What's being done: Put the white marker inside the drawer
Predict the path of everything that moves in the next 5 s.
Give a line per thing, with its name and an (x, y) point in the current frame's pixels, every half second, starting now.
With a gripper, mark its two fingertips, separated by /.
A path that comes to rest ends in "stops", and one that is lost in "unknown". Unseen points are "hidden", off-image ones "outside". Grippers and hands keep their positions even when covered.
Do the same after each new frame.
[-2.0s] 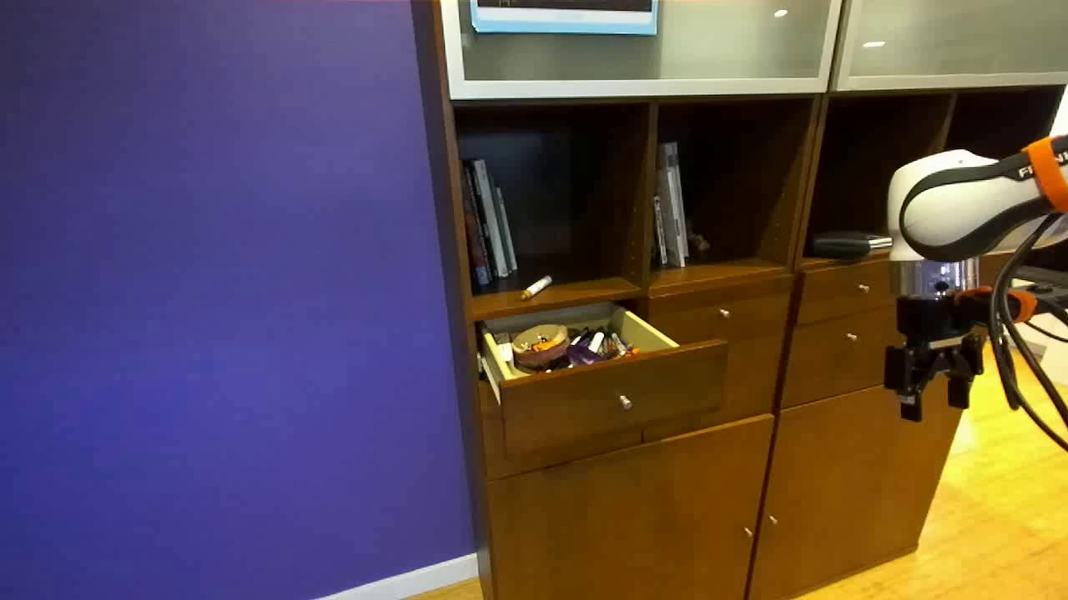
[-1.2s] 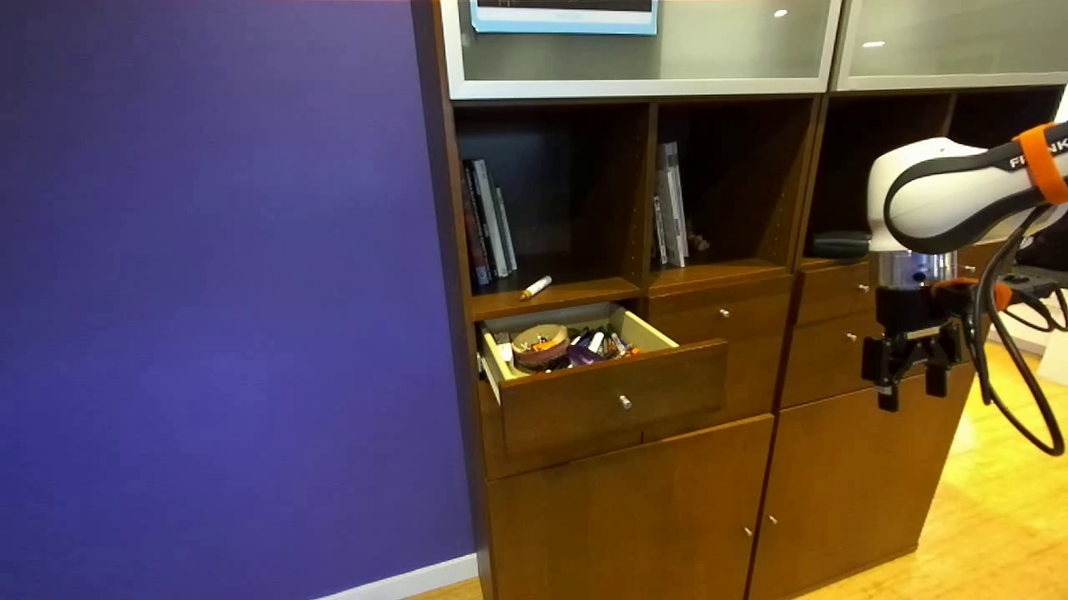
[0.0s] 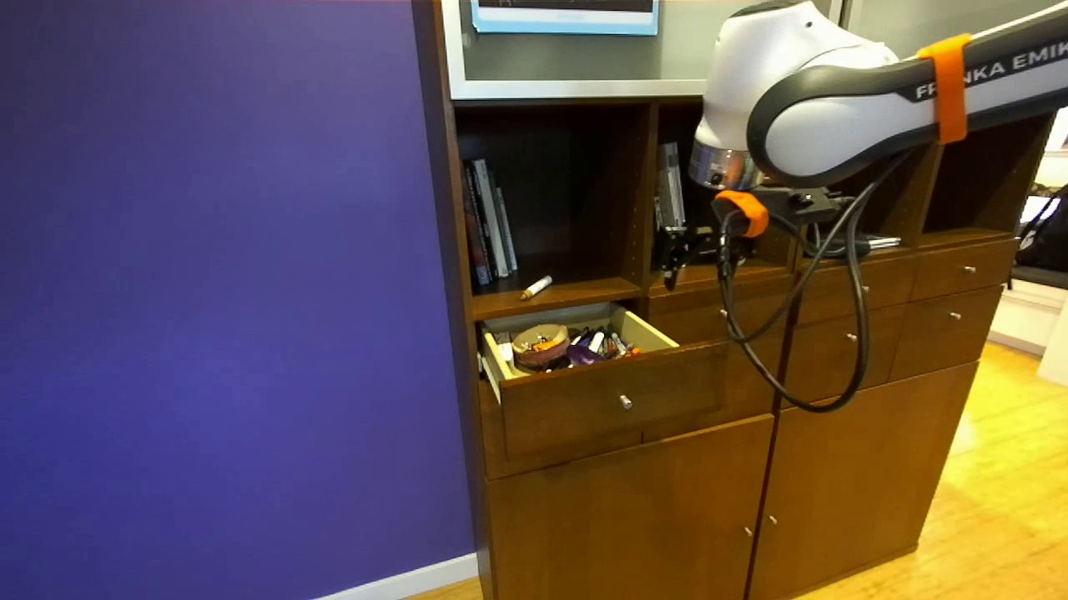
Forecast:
gripper: (724, 276)/(671, 285) (667, 288)/(615, 295) (670, 283)/(618, 290) (629, 266)/(580, 271) (584, 272)/(537, 276) (566, 273)/(521, 277) (572, 278)/(527, 284) (577, 277)/(538, 282) (564, 287)/(550, 289) (552, 290)/(551, 290) (555, 275)/(542, 275)

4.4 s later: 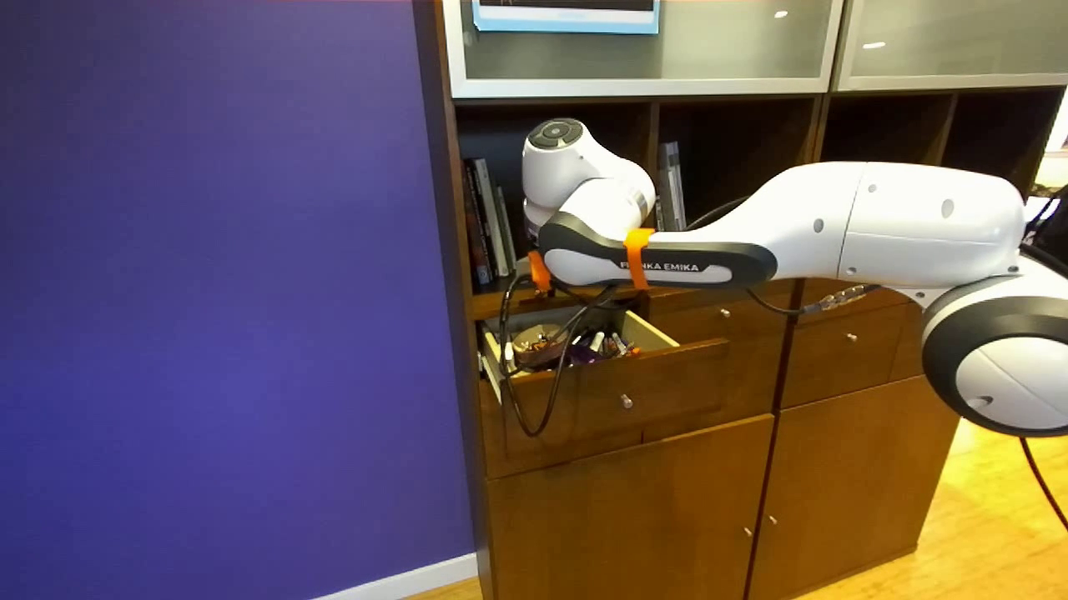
white marker: hidden hidden hidden hidden hidden hidden hidden hidden (585, 266) (592, 292) (581, 322)
gripper: (552, 291)/(552, 291) (554, 278)/(546, 278) (563, 275)/(532, 274) (566, 283)/(528, 283) (559, 286)/(544, 286) (552, 287)/(543, 286) (548, 273)/(539, 272) (577, 256)/(566, 255) (592, 266)/(581, 264) (594, 293)/(585, 291) (600, 310)/(587, 307)

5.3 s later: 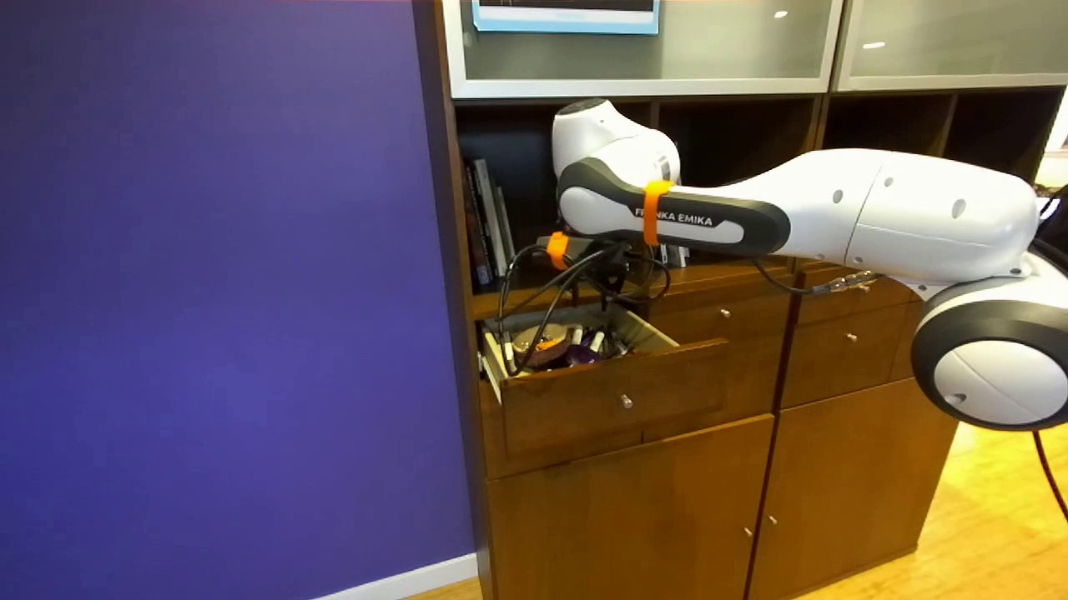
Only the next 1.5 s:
gripper: (605, 306)/(580, 302) (607, 282)/(559, 279) (656, 255)/(604, 261) (726, 198)/(678, 209)

